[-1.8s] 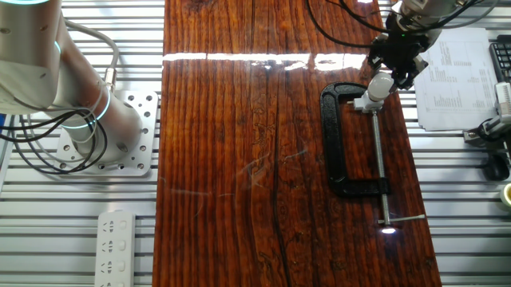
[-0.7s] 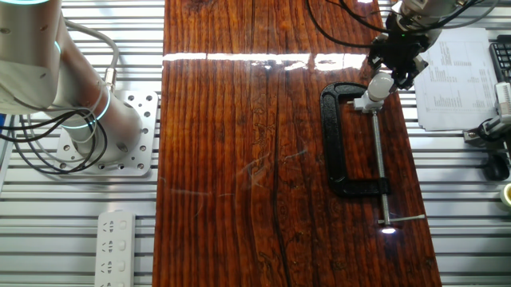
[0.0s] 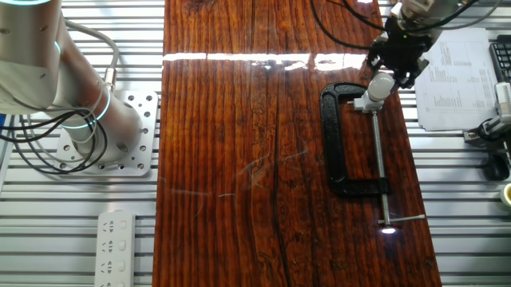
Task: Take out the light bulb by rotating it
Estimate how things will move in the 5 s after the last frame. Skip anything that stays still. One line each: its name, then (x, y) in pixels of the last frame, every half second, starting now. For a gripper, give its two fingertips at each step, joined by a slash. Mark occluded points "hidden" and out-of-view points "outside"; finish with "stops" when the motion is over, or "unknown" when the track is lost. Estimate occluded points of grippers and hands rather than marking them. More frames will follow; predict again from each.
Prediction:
gripper: (374, 79)/(390, 89) (374, 80)/(392, 87) (373, 82)/(392, 85) (374, 84)/(393, 83) (374, 85)/(392, 81) (374, 85)/(391, 79) (375, 85)/(391, 78) (375, 85)/(390, 77) stops

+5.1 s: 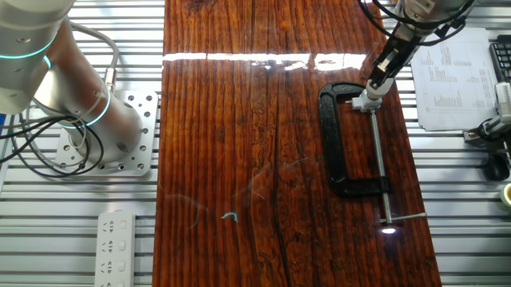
gripper: (376, 86)/(387, 74) (376, 86)/(387, 74) (374, 86)/(391, 71) (373, 83)/(397, 67) (371, 80)/(401, 69) (374, 80)/(406, 73) (376, 81)/(410, 77) (378, 80)/(412, 79) (380, 82)/(415, 85) (381, 82)/(416, 89) (379, 82)/(412, 95)

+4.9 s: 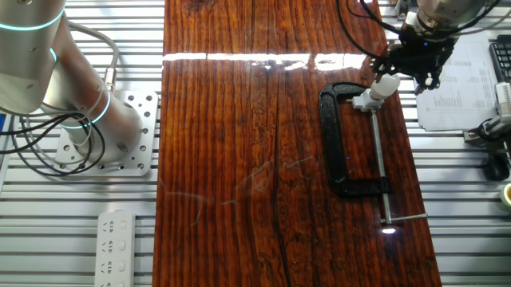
gripper: (380, 82)/(414, 93) (368, 81)/(396, 97) (372, 76)/(394, 91) (374, 77)/(396, 92) (377, 75)/(399, 90) (378, 76)/(396, 89) (378, 76)/(396, 89) (378, 76)/(396, 89) (378, 76)/(396, 89) (378, 76)/(396, 89) (372, 75)/(388, 84)

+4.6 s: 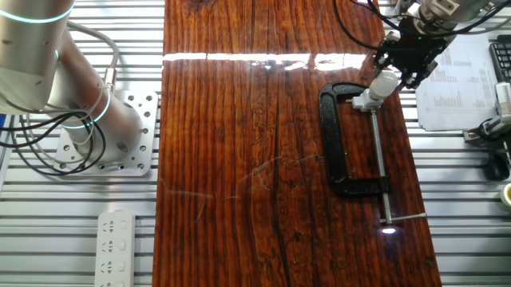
white light bulb: (384, 84) (380, 83) (376, 82) stops
gripper: (378, 76)/(395, 89) (371, 75)/(387, 84) (369, 76)/(387, 80) (368, 78)/(386, 78) (368, 79)/(386, 76) (369, 81)/(385, 75) (370, 82)/(384, 73) (372, 83)/(382, 72) (373, 84)/(381, 71) (373, 83)/(382, 68) (371, 83)/(384, 65)

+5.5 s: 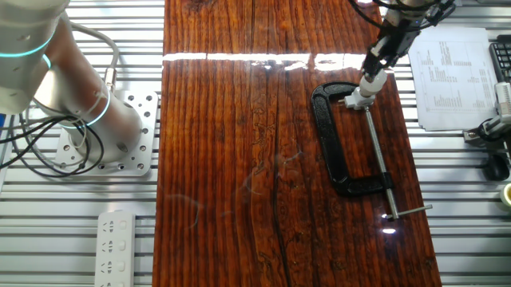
gripper: (371, 79)/(389, 67) (368, 75)/(393, 71) (368, 72)/(394, 75) (366, 76)/(387, 82) (365, 74)/(383, 83) (362, 71)/(389, 86) (365, 73)/(386, 87) (367, 75)/(383, 86) (367, 76)/(384, 86) (366, 75)/(383, 83) (364, 77)/(383, 80)

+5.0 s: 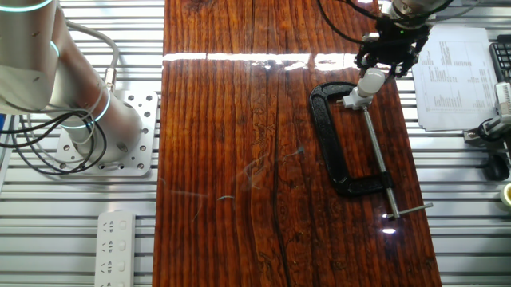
gripper: (365, 76)/(383, 81) (365, 79)/(383, 78) (365, 80)/(382, 76) (367, 83)/(381, 73) (368, 83)/(380, 71) (369, 82)/(381, 71) (367, 79)/(393, 62) (364, 74)/(396, 65) (366, 69)/(393, 73) (368, 66)/(391, 78) (368, 66)/(384, 84)

